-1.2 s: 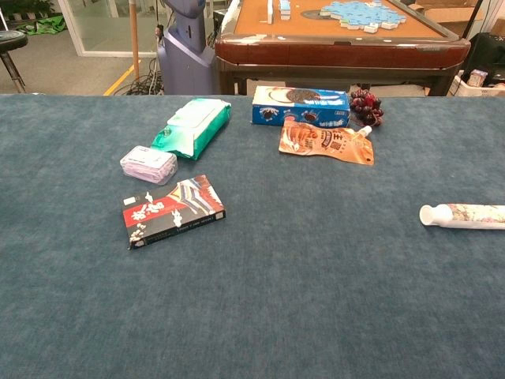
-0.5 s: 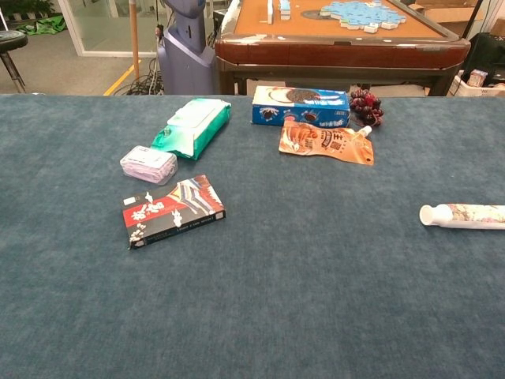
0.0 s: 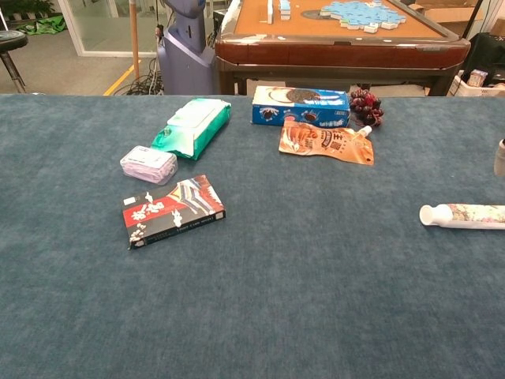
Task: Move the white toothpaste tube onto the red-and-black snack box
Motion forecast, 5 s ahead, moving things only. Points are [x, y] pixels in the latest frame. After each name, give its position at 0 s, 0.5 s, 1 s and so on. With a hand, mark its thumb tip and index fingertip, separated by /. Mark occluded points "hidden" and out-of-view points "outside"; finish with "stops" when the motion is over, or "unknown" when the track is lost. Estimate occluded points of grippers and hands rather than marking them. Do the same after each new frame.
white floral toothpaste tube: [483, 217] [483, 217] [480, 216] [472, 217] [449, 212] [404, 194] [361, 186] [328, 198] [311, 210] [301, 215] [308, 209]
left robot hand: outside outside outside outside outside outside [48, 188]/[123, 132] [123, 232]/[215, 186] [148, 237]/[240, 198] [151, 244]/[246, 206] [144, 250]/[239, 215]
right robot hand: [503, 207]/[499, 174] [483, 230]/[463, 196] [472, 225]/[456, 201] [459, 224]/[446, 202] [430, 216]/[420, 193] [381, 196]/[367, 172] [338, 190]/[318, 168] [304, 206]/[283, 184] [287, 219]/[266, 196] [282, 222]/[262, 199] [282, 220]/[266, 199]

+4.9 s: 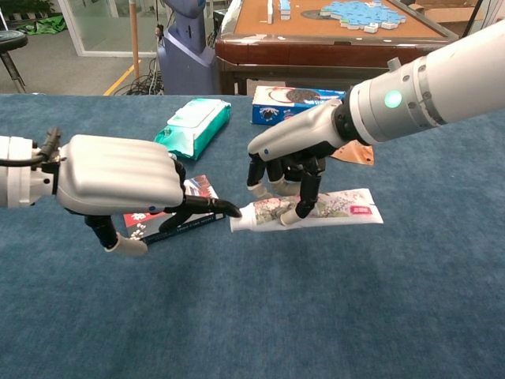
white floral toothpaste tube: [308, 210] [309, 205] [311, 201] [312, 197] [306, 203] [292, 208] [299, 194] [285, 192] [251, 225] stops
left robot hand: [145, 249]/[240, 214] [140, 253]/[234, 218] [143, 255]/[235, 222] [144, 259]/[237, 226] [140, 261]/[227, 233] [135, 255]/[222, 224] [120, 242]/[205, 207] [105, 240]/[191, 204] [89, 226]/[171, 185] [55, 188]/[124, 132] outside
right robot hand: [282, 220]/[266, 199] [282, 219]/[267, 198] [282, 216]/[268, 197] [284, 214]/[271, 196] [286, 212]/[273, 194] [291, 204]/[276, 182] [299, 187]/[284, 161] [284, 185]/[270, 158] [304, 176]/[250, 120] [379, 120]/[330, 53] outside

